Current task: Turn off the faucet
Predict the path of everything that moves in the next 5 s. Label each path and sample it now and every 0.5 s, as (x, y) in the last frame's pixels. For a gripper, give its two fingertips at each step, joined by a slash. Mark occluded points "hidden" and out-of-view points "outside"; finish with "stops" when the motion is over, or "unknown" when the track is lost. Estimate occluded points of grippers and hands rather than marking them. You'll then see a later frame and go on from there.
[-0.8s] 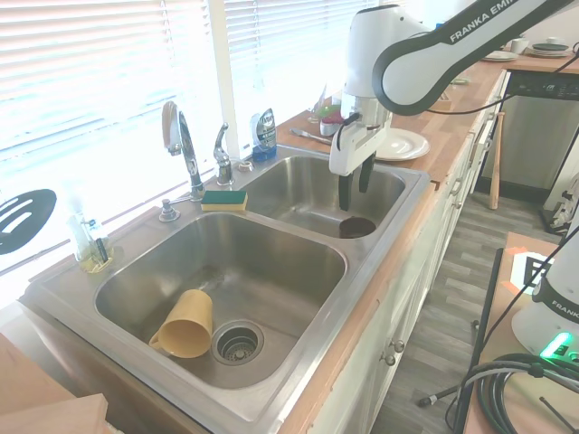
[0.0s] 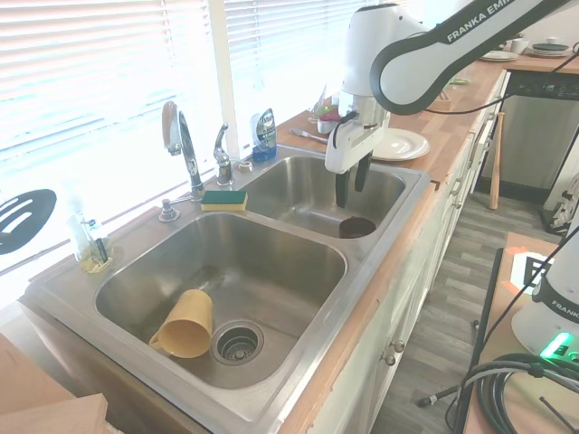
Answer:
robot gripper: (341, 207)/(358, 191) (342, 203)/(353, 194) (323, 187)/(329, 184) (279, 160)/(282, 160) (224, 130)/(226, 129) (220, 134)/(222, 133) (216, 138)/(219, 137) (216, 139)/(219, 139) (223, 143)/(225, 142) (229, 146)/(232, 146) (246, 150)/(249, 149)

